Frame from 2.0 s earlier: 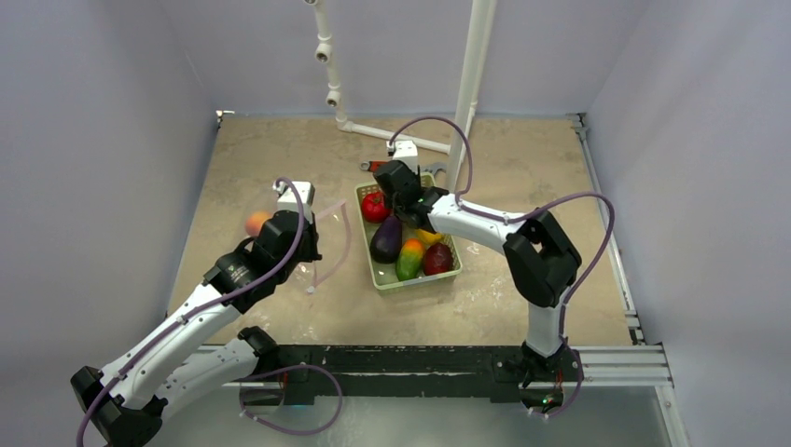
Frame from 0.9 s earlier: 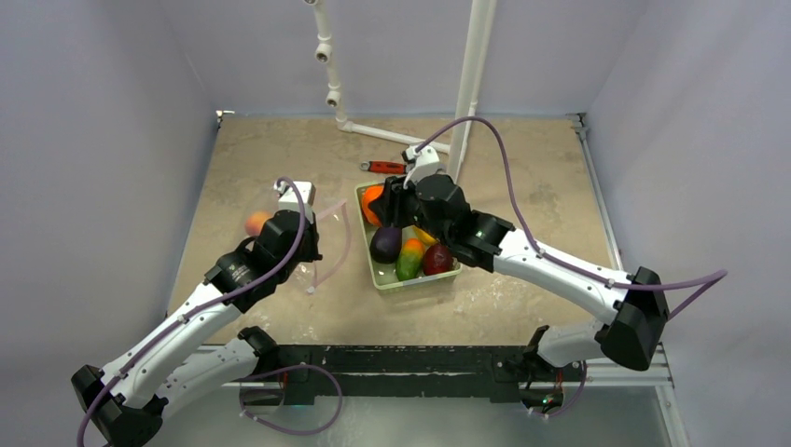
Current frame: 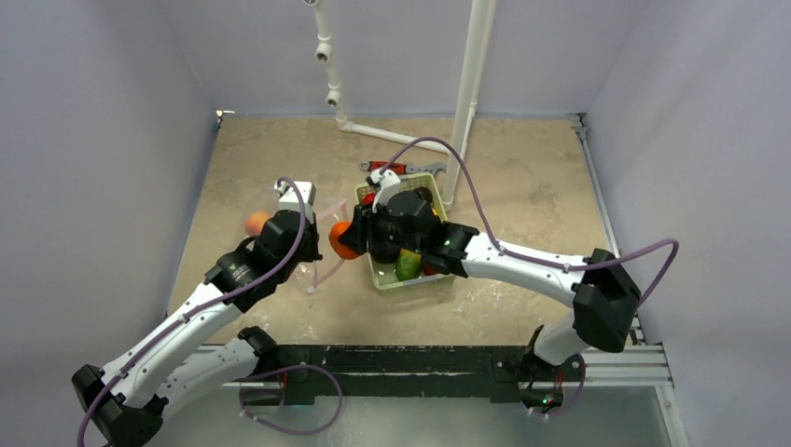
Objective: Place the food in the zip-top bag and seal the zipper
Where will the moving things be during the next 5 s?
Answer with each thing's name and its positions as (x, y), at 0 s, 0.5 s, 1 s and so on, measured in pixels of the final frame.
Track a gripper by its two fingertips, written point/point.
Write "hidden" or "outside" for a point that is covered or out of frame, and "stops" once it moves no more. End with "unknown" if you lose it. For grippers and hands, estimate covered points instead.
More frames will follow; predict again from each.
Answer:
orange fruit: (345, 240) (333, 238) (328, 237) (274, 244) (258, 246) stops
purple eggplant: (387, 240) (387, 240) (387, 240) (387, 240) (387, 240) (387, 240) (387, 240) (386, 240) (386, 239) (387, 235) (389, 223)
robot's right gripper: (341, 237)/(355, 231) (327, 235)/(340, 231) (320, 233)/(334, 229) (316, 230)/(344, 224) (333, 217)/(362, 213) (361, 212)/(392, 209) (376, 227)/(407, 224) (374, 234)/(405, 232) (372, 237)/(400, 236) (375, 234)/(402, 234) (379, 217)/(407, 218)

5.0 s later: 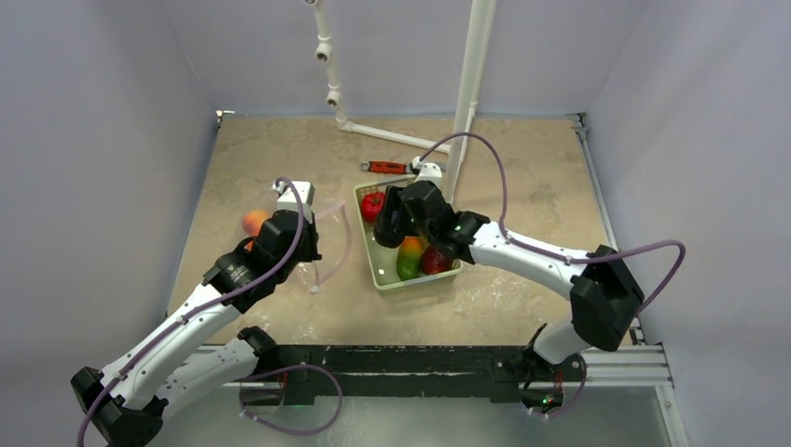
purple eggplant: (391, 222) (372, 231) (360, 243) (348, 251) (337, 248) (332, 244) (330, 241) hidden hidden hidden hidden
robot's right gripper: (379, 217)/(407, 218) (361, 230)/(387, 223) (349, 249)/(371, 235) (339, 264)/(359, 248) (324, 254)/(345, 239) (317, 246)/(340, 234) (314, 242)/(343, 231) (319, 231)/(349, 221) (339, 230)/(372, 220) (370, 227)/(405, 220) (397, 224)/(431, 216)

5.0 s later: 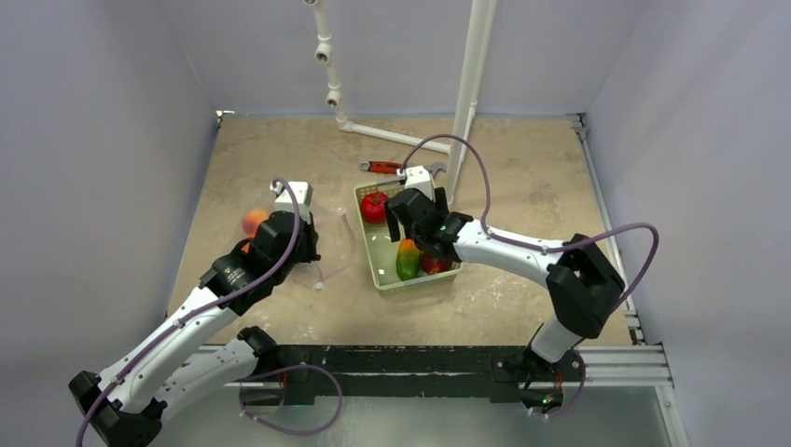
yellow bell pepper: hidden hidden hidden hidden hidden (397, 201) (361, 230) (346, 246) (332, 247) (316, 252) (318, 253)
robot's right gripper: (398, 224)/(432, 216) (407, 226)/(439, 217) (409, 223)/(440, 214) (411, 220)/(434, 214) (411, 204)/(436, 200) (392, 193)/(417, 188) (357, 228)/(378, 217) (340, 243)/(360, 232) (322, 242)/(342, 232) (315, 237)/(345, 225) (325, 234)/(354, 224)

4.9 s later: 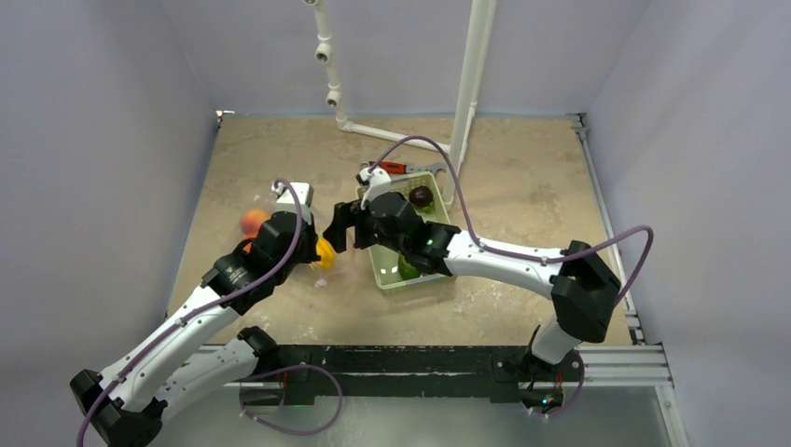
clear zip-top bag: (297, 240) (295, 240) (293, 241) (293, 241) (294, 241) (300, 239) (317, 239) (333, 255) (324, 228) (330, 251) (325, 243)
orange fruit: (255, 247) hidden hidden hidden hidden (285, 265) (328, 265) (347, 267) (336, 261) (327, 263) (326, 263)
purple eggplant: hidden hidden hidden hidden (294, 237) (305, 238) (329, 241) hidden (321, 226) hidden hidden
yellow bell pepper: (319, 253) (315, 255) (311, 257) (310, 257) (310, 254) (311, 250) (328, 263) (327, 277) (336, 260) (323, 279) (326, 271)
peach: (255, 222) (255, 223) (256, 225) hidden hidden (292, 235) hidden (334, 232) (341, 223) (327, 242) (326, 237)
robot's left gripper: (314, 235)/(316, 235) (312, 234)/(314, 234) (302, 229)/(303, 229) (300, 229)/(301, 229) (298, 229)/(300, 229) (283, 220)/(285, 220) (289, 229)/(290, 229) (323, 254)/(324, 254) (297, 215)/(299, 215) (322, 249)/(324, 249) (300, 213)/(301, 213)
robot's right gripper: (324, 234)/(354, 223) (337, 245)/(362, 238) (334, 252)/(357, 246) (335, 253)/(349, 250) (336, 251)/(336, 251) (331, 228)/(331, 228) (330, 226)/(330, 226) (339, 248)/(339, 248) (346, 204)/(346, 204) (349, 248)/(349, 248) (339, 202)/(339, 202)

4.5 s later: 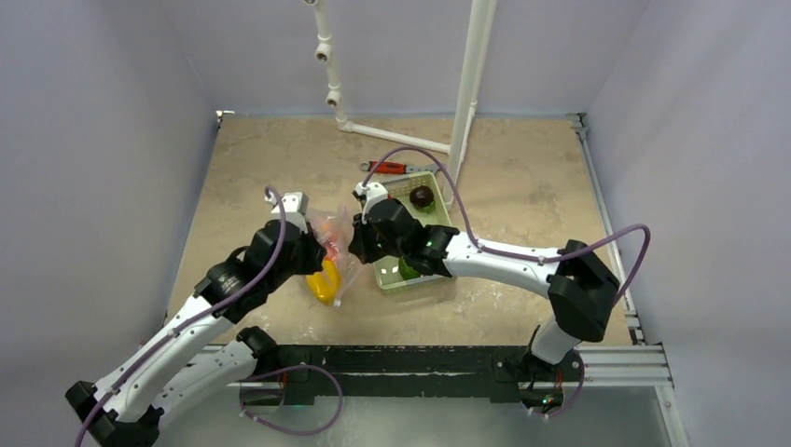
clear zip-top bag: (330, 253) (324, 242) (319, 231) (296, 232) (291, 251) (300, 255) (307, 256) stops
orange fruit: (326, 263) (326, 264) (326, 264) (289, 270) (268, 296) (272, 296) (280, 295) stops
purple eggplant: hidden hidden (309, 230) (279, 240) (264, 270) hidden (287, 268) stops
yellow bell pepper: (323, 280) (326, 271) (330, 261) (306, 257) (296, 270) (299, 272) (310, 270) (315, 269) stops
peach: (326, 243) (326, 236) (325, 229) (290, 231) hidden hidden hidden hidden hidden hidden hidden
robot's left gripper: (323, 249)/(324, 249) (301, 215)/(303, 215) (306, 222)/(307, 222) (275, 205)/(277, 205) (285, 209)/(286, 209) (313, 225)/(314, 225) (317, 240)/(318, 240) stops
robot's right gripper: (349, 248)/(349, 248) (339, 204)/(339, 204) (344, 225)/(344, 225) (331, 211)/(331, 211) (318, 229)/(318, 229) (338, 231)/(338, 231) (345, 229)/(354, 226) (364, 214)/(389, 209) (388, 232)/(417, 231) (410, 244)/(441, 245) (422, 251)/(454, 255)

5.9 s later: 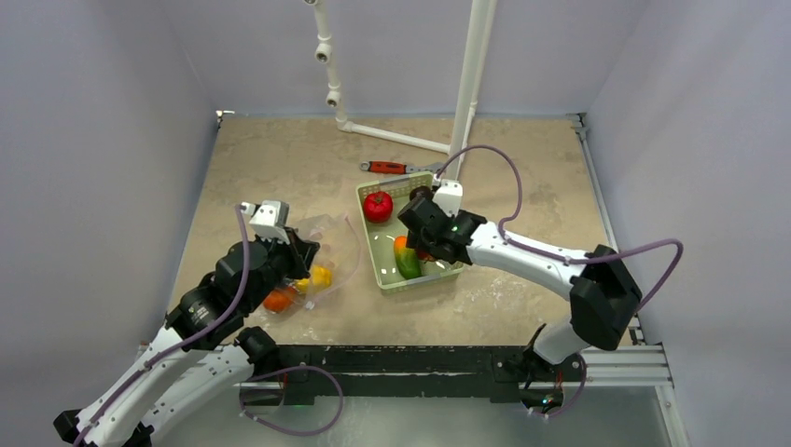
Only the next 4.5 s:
dark red apple: (429, 246) (412, 213) (367, 225) (354, 237) (343, 250) (336, 256) stops
robot's right gripper: (417, 236)/(445, 241) (396, 208)/(424, 209) (356, 224)/(380, 214) (330, 241)/(353, 228) (325, 257)/(348, 245) (319, 250)/(349, 241) (320, 242)/(354, 234) (339, 220)/(374, 214) (384, 220)/(418, 219) (390, 241)/(423, 238)

